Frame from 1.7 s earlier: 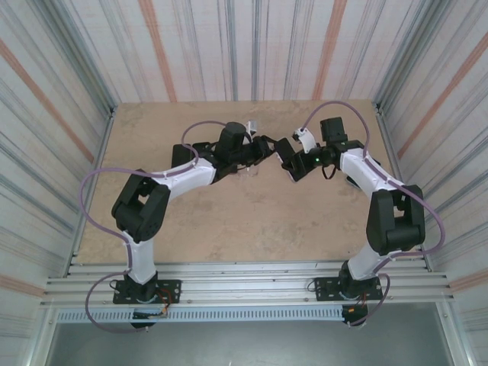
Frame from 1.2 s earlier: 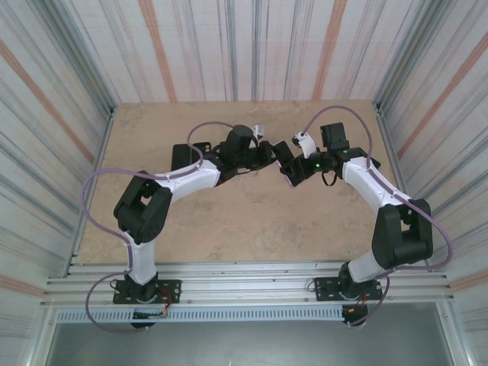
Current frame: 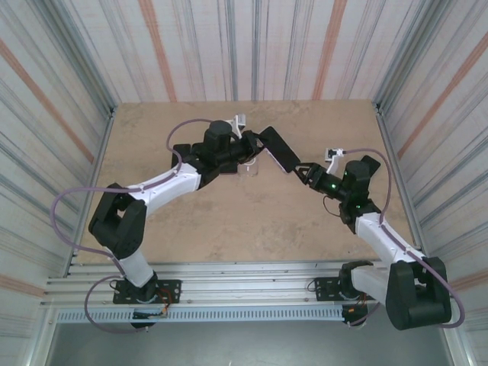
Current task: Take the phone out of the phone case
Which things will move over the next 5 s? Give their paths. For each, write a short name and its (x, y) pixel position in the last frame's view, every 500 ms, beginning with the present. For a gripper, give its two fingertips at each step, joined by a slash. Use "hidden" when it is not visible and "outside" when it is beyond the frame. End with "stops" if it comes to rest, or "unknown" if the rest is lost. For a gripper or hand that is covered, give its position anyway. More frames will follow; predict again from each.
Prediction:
black smartphone: (279, 149) (282, 139) (282, 130) (281, 122) (281, 114) (280, 116) (274, 120) (259, 124) (257, 133) (254, 133) (252, 134)
clear phone case with white ring: (279, 150) (282, 140) (282, 131) (281, 123) (281, 114) (280, 117) (274, 120) (259, 124) (257, 133) (254, 133) (252, 134)
robot's left gripper: (269, 141)/(270, 139) (271, 134)/(272, 133) (270, 126)/(271, 124) (266, 120)/(266, 117) (268, 111)/(268, 108) (268, 109)/(268, 106) (260, 109)/(261, 107) (253, 111)/(253, 112) (252, 119)/(252, 120) stops
robot's right gripper: (291, 165)/(298, 170) (290, 160)/(291, 163) (294, 152)/(294, 153) (290, 144)/(290, 144) (290, 138)/(290, 138) (291, 136)/(292, 136) (291, 143)/(295, 140) (278, 154)/(280, 146) (272, 161)/(272, 156) (267, 165)/(267, 163) (263, 166)/(263, 163)

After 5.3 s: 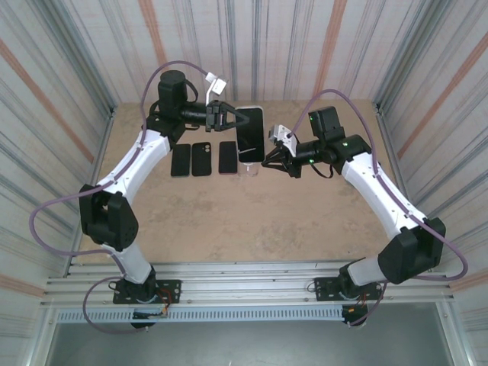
robot's right gripper: (263, 165)/(263, 162) (264, 154)/(264, 152) (265, 170)/(267, 159) (258, 166)/(258, 160) (257, 165)/(257, 162) (254, 168)/(254, 165) (255, 165)/(256, 162) (259, 153)/(260, 151) (260, 167)/(262, 155) (257, 168)/(257, 162) (255, 167)/(255, 164)

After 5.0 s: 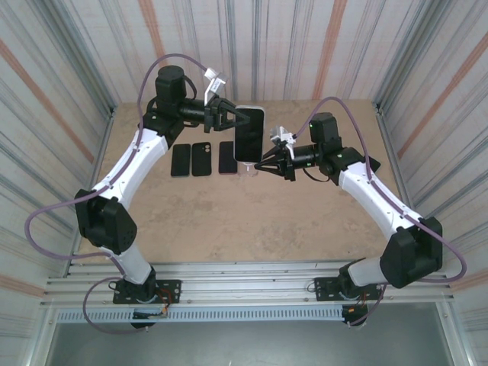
black smartphone: (249, 134) (249, 133) (249, 129) (249, 128) (252, 132) (248, 115) (249, 112) (250, 111) (251, 115) (253, 118) (256, 118)
clear phone case with white ring: (249, 134) (249, 133) (249, 129) (249, 128) (252, 132) (248, 115) (249, 112) (250, 111) (251, 116) (253, 120) (256, 119)
robot's left gripper: (249, 118)/(249, 120) (250, 118)/(249, 120) (250, 115)/(249, 117) (251, 113)/(250, 115) (251, 113)/(251, 114) (244, 98)/(244, 97) (242, 95)/(242, 94) (244, 95)/(244, 94) (246, 100)/(246, 97) (246, 107)/(246, 103) (245, 117)/(245, 102)
robot's right gripper: (255, 167)/(255, 164) (256, 163)/(256, 161) (256, 158)/(257, 155) (259, 150)/(260, 147) (265, 139)/(267, 135) (272, 136)/(277, 133) (270, 132)/(273, 131) (264, 132)/(266, 133) (263, 124)/(263, 126) (262, 127)/(262, 128) (263, 128)/(263, 129)

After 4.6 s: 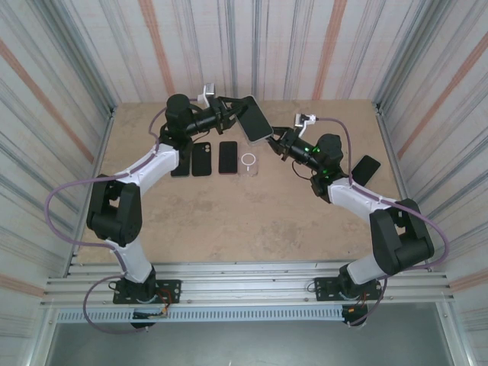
black smartphone: (253, 119) (257, 118) (260, 117) (257, 118) (255, 118) (255, 117) (255, 116) (255, 116) (257, 116) (269, 123) (276, 137)
clear phone case with white ring: (253, 120) (257, 119) (260, 118) (257, 119) (255, 119) (255, 118) (255, 118) (255, 117) (258, 117) (277, 122) (295, 131)
robot's left gripper: (246, 108)/(245, 102) (244, 124)/(245, 109) (253, 141)/(255, 125) (257, 142)/(258, 126) (258, 140)/(258, 124) (255, 138)/(256, 123) (255, 137)/(255, 125) (250, 128)/(250, 120) (251, 125)/(252, 123) (265, 133)/(265, 131) (276, 156)/(276, 155)
robot's right gripper: (262, 128)/(261, 130) (264, 127)/(264, 129) (268, 125)/(268, 126) (264, 126)/(264, 128) (263, 127)/(263, 129) (263, 126)/(263, 127) (263, 126)/(263, 127) (261, 127)/(261, 128) (262, 126)/(262, 128) (289, 133)/(289, 134) (315, 139)/(316, 140)

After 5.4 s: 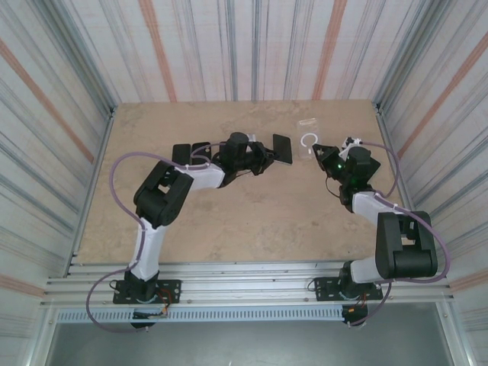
black smartphone: (282, 149) (278, 150) (274, 152) (275, 155) stops
clear phone case with white ring: (309, 139) (306, 141) (303, 143) (302, 146) (298, 153) (295, 155) stops
robot's left gripper: (278, 155)/(278, 154) (272, 157)/(272, 155) (270, 158)/(272, 155) (268, 163)/(272, 158) (264, 163)/(269, 157) (264, 160)/(270, 151) (265, 150)/(272, 139) (261, 144)/(271, 134) (259, 142)/(269, 132) (260, 143)/(270, 133) (258, 139)/(267, 129)
robot's right gripper: (314, 146)/(315, 147) (312, 149)/(312, 150) (310, 150)/(310, 151) (308, 152)/(309, 154) (304, 161)/(305, 163) (299, 160)/(300, 162) (296, 159)/(303, 164) (302, 153)/(319, 161) (347, 157)/(368, 172) (350, 165)/(371, 178) (352, 169)/(370, 182)

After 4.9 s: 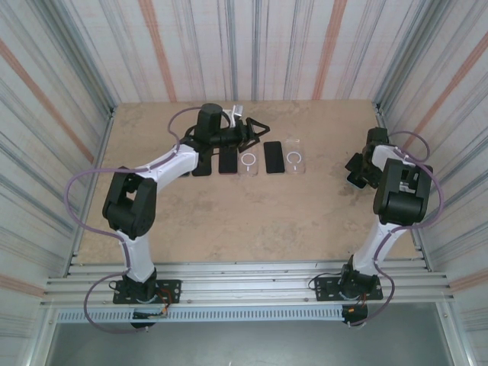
black phone in pale-edged case: (364, 171) (364, 171) (358, 175) (353, 178) (348, 178) (343, 179) (342, 179) (342, 179) (338, 186) (322, 173) (301, 171)
robot's left gripper: (259, 139)/(268, 129) (259, 136)/(267, 126) (259, 137)/(267, 128) (260, 141)/(268, 132) (267, 148)/(276, 140) (264, 146)/(273, 138) (264, 145)/(272, 137) (264, 144)/(271, 136) (264, 144)/(271, 136) (275, 155)/(284, 149) (285, 153)/(294, 151)
robot's right gripper: (352, 170)/(370, 183) (354, 167)/(370, 179) (353, 167)/(368, 178) (341, 177)/(355, 186) (335, 171)/(355, 183) (332, 174)/(352, 186) (332, 174)/(352, 185) (334, 174)/(350, 183) (330, 179)/(347, 188) (312, 169)/(330, 174) (291, 169)/(308, 169)

